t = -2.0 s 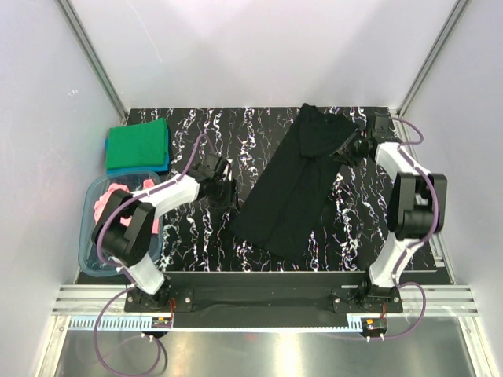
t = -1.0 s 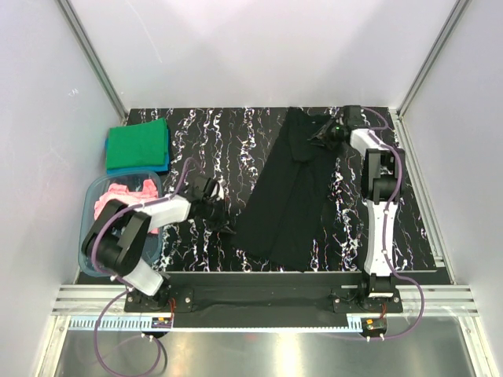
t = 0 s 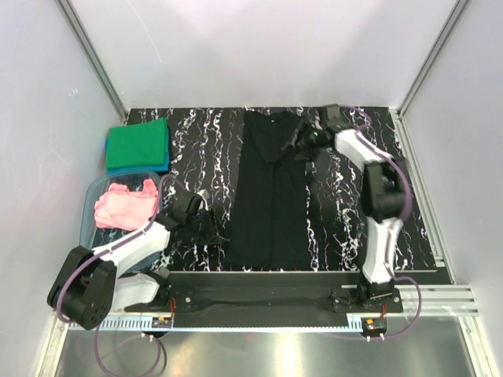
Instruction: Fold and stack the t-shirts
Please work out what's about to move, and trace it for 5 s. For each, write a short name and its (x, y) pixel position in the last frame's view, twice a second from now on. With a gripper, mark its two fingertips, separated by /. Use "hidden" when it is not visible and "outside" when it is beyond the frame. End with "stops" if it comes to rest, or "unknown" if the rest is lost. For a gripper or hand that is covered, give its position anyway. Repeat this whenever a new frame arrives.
black t-shirt: (270, 190) (270, 190) (270, 190) (270, 190) (270, 190) (270, 190) (271, 186) (271, 180) (271, 172) (271, 163) (271, 158)
left gripper: (229, 240)/(223, 243) (232, 251)/(223, 254) (234, 255)/(224, 257) (234, 255)/(224, 258) (233, 258)/(224, 260) (231, 261)/(224, 262) (230, 252)/(227, 252) (232, 232)/(229, 233) (234, 203)/(231, 205) (238, 169)/(235, 171) (242, 152)/(238, 155)
right gripper: (283, 148)/(296, 159) (313, 213)/(322, 227) (317, 245)/(325, 255) (306, 256)/(315, 260) (304, 260)/(313, 262) (305, 263)/(311, 264) (306, 255)/(310, 256) (306, 238)/(309, 239) (303, 211)/(307, 213) (302, 176)/(305, 178) (304, 158)/(307, 160)

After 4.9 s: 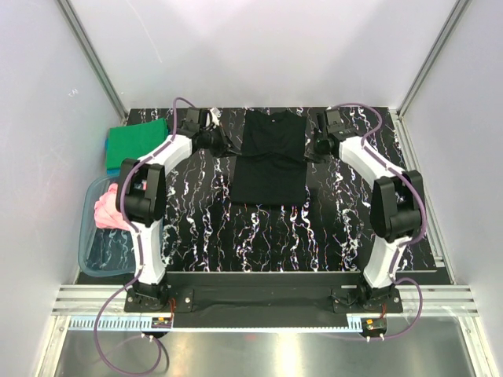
left gripper: (241, 153)/(238, 156) (244, 148)/(240, 150) (246, 143)/(242, 145) (238, 136)/(234, 140) (240, 141)/(236, 145) (245, 145)/(240, 149) (243, 143)/(237, 147) (229, 155)/(222, 160) (241, 180)/(234, 184) (243, 187)/(234, 190) (243, 194)/(235, 197)
right gripper: (304, 159)/(307, 160) (304, 154)/(307, 156) (304, 150)/(307, 152) (304, 150)/(307, 152) (301, 149)/(307, 152) (299, 148)/(306, 152) (300, 148)/(306, 151) (305, 147)/(310, 150) (307, 149)/(313, 153) (305, 165)/(313, 169) (303, 182)/(312, 186)

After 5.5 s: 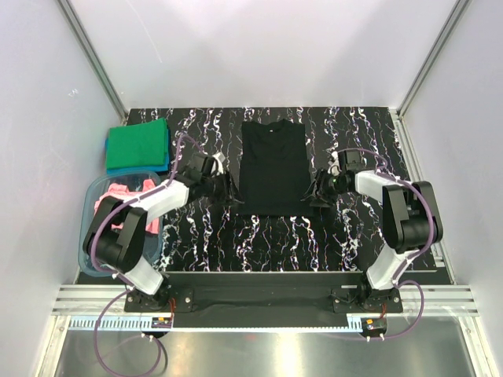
black t-shirt: (274, 169) (274, 169) (275, 169) (269, 182) (264, 196) (264, 192) (261, 183) (260, 172) (263, 164) stops
left gripper: (244, 202)/(235, 205) (245, 207)/(236, 211) (243, 213)/(237, 215) (233, 228)/(229, 229) (224, 239)/(220, 240) (223, 213)/(219, 216) (222, 174)/(219, 177) (226, 145)/(223, 147) (237, 127)/(233, 130) (232, 123)/(226, 127) (228, 144)/(221, 148)
right gripper: (301, 200)/(310, 205) (305, 207)/(314, 212) (307, 214)/(313, 217) (306, 228)/(311, 229) (306, 237)/(310, 239) (306, 218)/(310, 220) (301, 180)/(304, 182) (299, 153)/(302, 155) (302, 143)/(305, 144) (302, 143)/(307, 147) (297, 160)/(305, 165)

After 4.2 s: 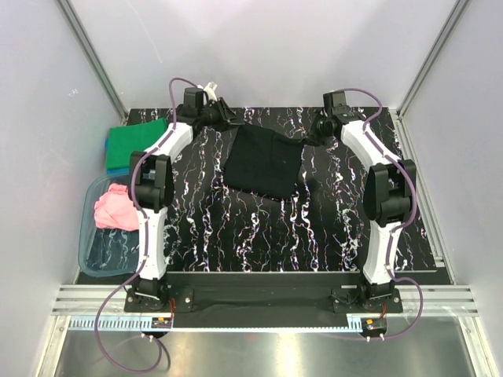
black t-shirt: (264, 162) (264, 165) (264, 165) (263, 173) (263, 174) (263, 174) (263, 174) (263, 174) (263, 174) (265, 175) (265, 178)
left gripper: (243, 123)/(237, 126) (223, 123)/(216, 129) (233, 161)/(226, 165) (233, 186)/(226, 189) (227, 173)/(220, 176) (229, 180)/(222, 183) (230, 178)/(222, 181) (234, 174)/(226, 176) (239, 172)/(230, 173) (243, 172)/(234, 173) (240, 177)/(236, 177)
right gripper: (303, 141)/(306, 143) (301, 144)/(309, 150) (293, 173)/(301, 179) (292, 179)/(300, 183) (292, 175)/(302, 177) (292, 188)/(301, 192) (291, 189)/(300, 194) (290, 183)/(300, 187) (290, 178)/(300, 183) (289, 178)/(300, 182) (289, 181)/(301, 187)

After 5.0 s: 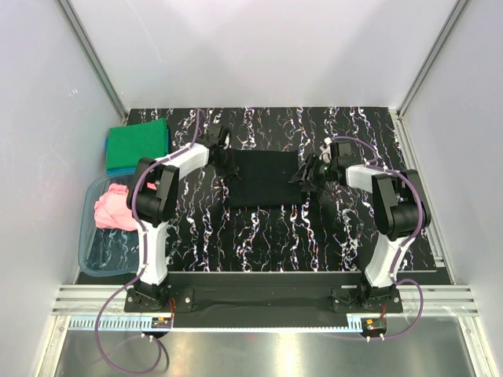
black t-shirt: (265, 178) (239, 170) (207, 155) (180, 143) (164, 139) (151, 137) (148, 141) stops
left gripper: (240, 177)/(237, 177) (216, 159)/(212, 159) (192, 140)/(188, 141) (171, 126)/(166, 127) (151, 123)/(147, 124) (132, 123)/(128, 124) (133, 125)/(124, 128) (162, 138)/(151, 144) (214, 159)/(203, 168) (213, 182)/(195, 199) (214, 189)/(193, 208)
right gripper: (289, 181)/(301, 187) (291, 175)/(304, 181) (292, 172)/(304, 179) (292, 171)/(304, 177) (292, 170)/(304, 176) (292, 169)/(305, 175) (292, 169)/(305, 175) (297, 163)/(310, 170) (304, 154)/(319, 162) (315, 164)/(333, 177) (318, 168)/(336, 183)

